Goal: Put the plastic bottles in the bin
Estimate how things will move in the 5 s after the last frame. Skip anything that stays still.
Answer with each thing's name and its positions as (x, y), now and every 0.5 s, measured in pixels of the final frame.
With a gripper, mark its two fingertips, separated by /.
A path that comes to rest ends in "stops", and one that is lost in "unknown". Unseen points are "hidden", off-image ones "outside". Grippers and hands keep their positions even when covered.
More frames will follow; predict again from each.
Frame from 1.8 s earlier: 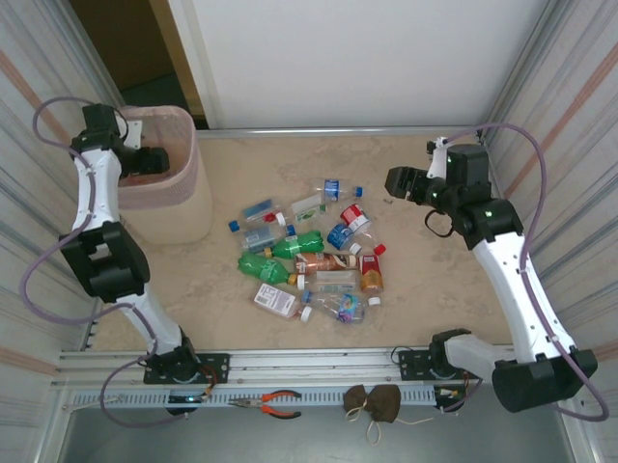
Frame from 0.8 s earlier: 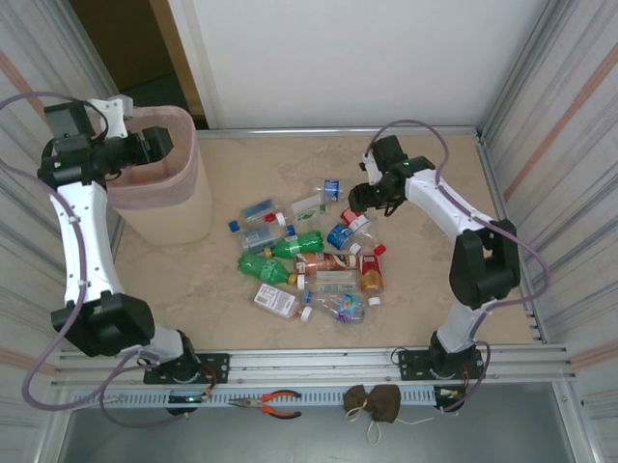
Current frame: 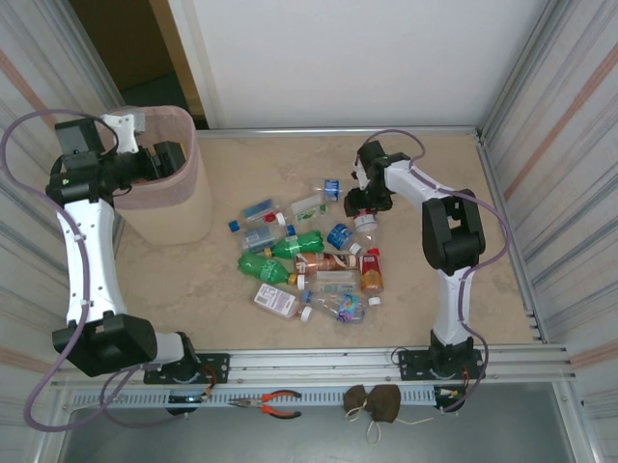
clear bottle with red label and red cap: (366, 226) (381, 227) (378, 194) (359, 168) (339, 166) (337, 165) (317, 151) (243, 123) (165, 115) (154, 140) (166, 165)
robot's left gripper: (163, 156)/(184, 152) (172, 151)/(193, 148) (215, 143)/(232, 148) (294, 154)/(303, 172) (333, 163)/(339, 182) (346, 171)/(347, 184) (332, 161)/(337, 173) (245, 122)/(260, 127) (145, 117)/(165, 117) (147, 150)/(166, 150) (164, 191)/(182, 189)
robot's right gripper: (352, 213)/(372, 210) (369, 215)/(386, 214) (370, 171)/(387, 172) (352, 144)/(365, 143) (333, 150)/(345, 145) (332, 149)/(344, 143) (340, 149)/(363, 141) (370, 144)/(397, 136) stops

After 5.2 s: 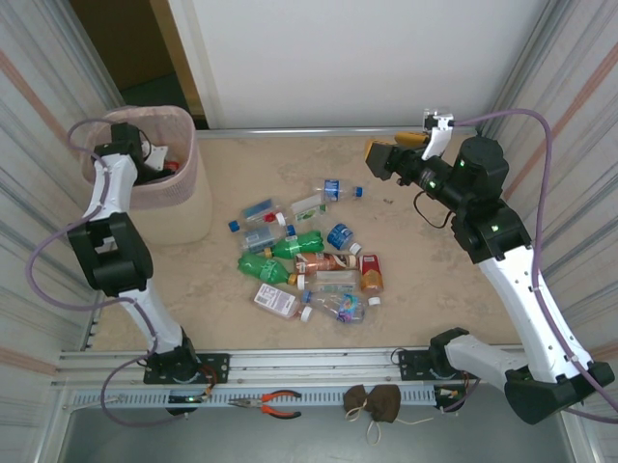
clear Pepsi bottle with blue cap: (336, 190) (336, 190) (336, 190) (336, 190) (336, 190) (336, 190) (336, 190) (341, 189) (360, 184) (375, 185) (361, 207)
robot's left gripper: (164, 193)/(185, 191) (164, 189)/(187, 187) (156, 169)/(181, 167) (153, 156)/(179, 154) (153, 143)/(179, 140) (155, 145)/(180, 142) (154, 145)/(180, 142) (154, 146)/(180, 143) (169, 139)/(194, 141) (236, 153)/(256, 170) (306, 187)/(316, 213)
robot's right gripper: (370, 142)/(397, 136) (371, 149)/(398, 145) (367, 174)/(395, 174) (368, 193)/(393, 198) (371, 185)/(379, 204) (362, 183)/(364, 203) (358, 185)/(358, 199) (358, 188)/(358, 196) (390, 174)/(390, 183) (404, 159)/(409, 165) (377, 177)/(383, 175)

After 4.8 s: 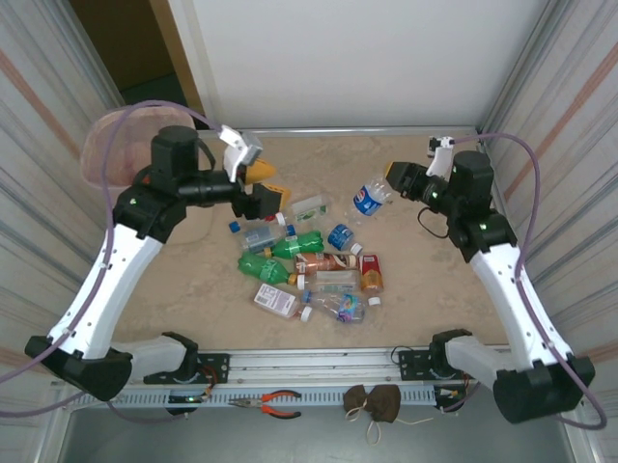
clear Pepsi bottle with blue cap: (370, 198) (352, 218) (349, 218) (348, 217) (330, 205) (278, 173) (226, 140) (181, 133) (155, 149) (156, 161) hidden
robot's left gripper: (276, 172)/(289, 194) (330, 196)/(340, 224) (351, 201)/(362, 222) (352, 200)/(363, 219) (356, 203)/(364, 219) (351, 196)/(359, 211) (266, 141)/(279, 150) (155, 112)/(173, 114) (150, 143)/(166, 142) (157, 170)/(174, 167) (157, 177)/(179, 173)
robot's right gripper: (389, 166)/(395, 168) (360, 189)/(366, 185) (355, 184)/(362, 181) (357, 183)/(364, 180) (357, 182)/(364, 180) (368, 173)/(390, 168) (406, 164)/(433, 162) (400, 163)/(426, 162) stops

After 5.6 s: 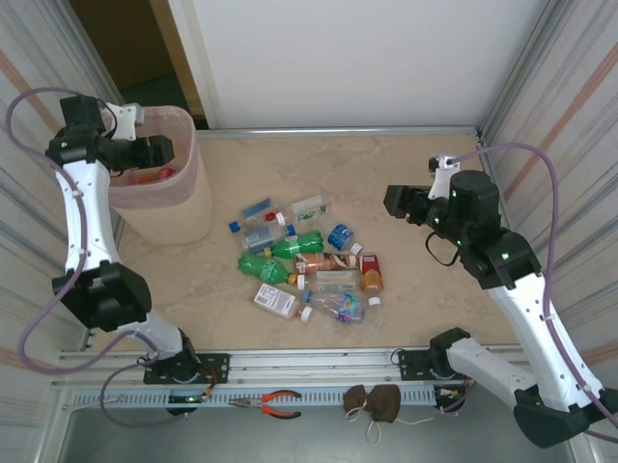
red and gold bottle with white cap: (371, 278) (371, 278) (371, 278) (371, 278) (373, 278) (381, 276) (384, 253) (380, 223) (366, 218) stops
robot's left gripper: (148, 153)/(171, 150) (154, 146)/(177, 148) (177, 148)/(197, 158) (209, 158)/(226, 174) (209, 159)/(227, 175) (209, 159)/(227, 175) (233, 165)/(248, 183) (306, 183)/(314, 211) (351, 197)/(352, 231) (370, 216)/(365, 243) (369, 218)/(365, 241)
robot's right gripper: (390, 188)/(415, 189) (379, 220)/(401, 221) (370, 248)/(395, 250) (362, 258)/(387, 260) (361, 264)/(384, 265) (373, 262)/(394, 263) (381, 241)/(401, 243) (378, 207)/(396, 201) (364, 215)/(374, 197) (365, 213)/(375, 192) (364, 217)/(377, 187)

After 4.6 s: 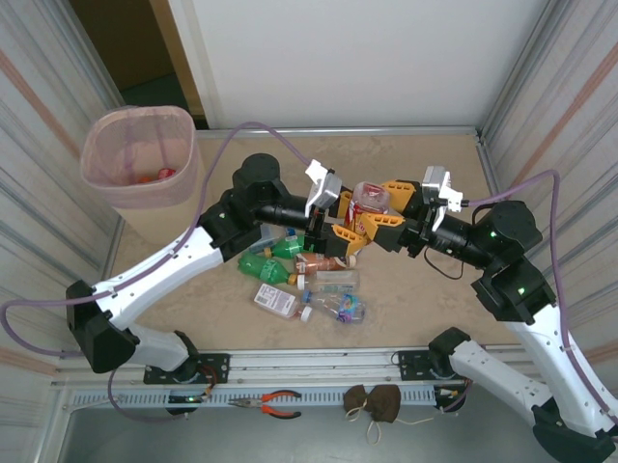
red and gold bottle with white cap: (364, 217) (360, 213) (320, 181) (205, 136) (151, 122) (154, 139) (159, 149) (161, 154) (164, 160) stops
robot's left gripper: (370, 217)/(365, 243) (369, 217)/(365, 241) (325, 181)/(331, 201) (204, 134)/(221, 140) (150, 139)/(164, 128) (157, 147)/(164, 129) (171, 164)/(179, 139) (160, 153)/(169, 125) (156, 139)/(171, 116) (174, 144)/(193, 136) (192, 158)/(210, 166)
robot's right gripper: (365, 213)/(375, 191) (364, 217)/(378, 186) (383, 212)/(404, 182) (376, 208)/(398, 180) (375, 209)/(397, 181) (378, 212)/(401, 186) (378, 214)/(403, 189) (378, 214)/(402, 190) (366, 210)/(392, 194) (355, 223)/(380, 214) (339, 229)/(360, 221)

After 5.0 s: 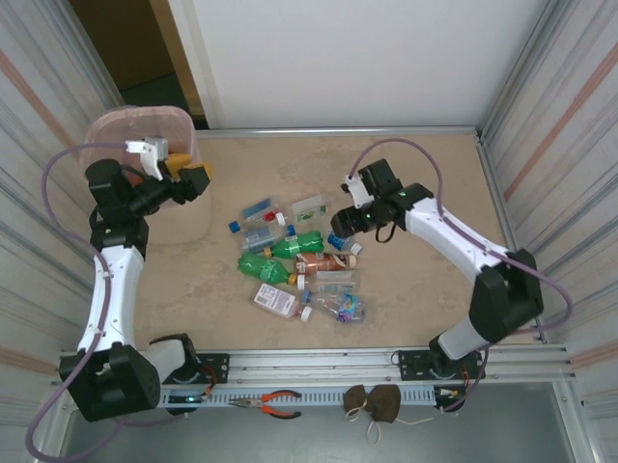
clear bottle with blue label and white cap: (337, 233) (337, 233) (339, 233) (372, 235) (372, 235) (373, 235) (377, 226) (376, 204) (364, 194) (356, 190) (354, 189)
robot's left gripper: (192, 158)/(211, 166) (195, 160)/(213, 171) (197, 161)/(214, 174) (202, 167)/(217, 179) (210, 165)/(225, 178) (214, 163)/(229, 177) (228, 160)/(242, 177) (272, 164)/(283, 183) (325, 181)/(331, 205) (356, 188)/(360, 215) (363, 192)/(366, 214)
robot's right gripper: (337, 227)/(357, 220) (315, 219)/(334, 210) (320, 223)/(339, 216) (356, 224)/(377, 221) (355, 221)/(376, 218) (356, 221)/(374, 219) (362, 207)/(380, 206) (363, 177)/(380, 174) (355, 171)/(370, 160) (344, 176)/(358, 163) (344, 173)/(359, 161)

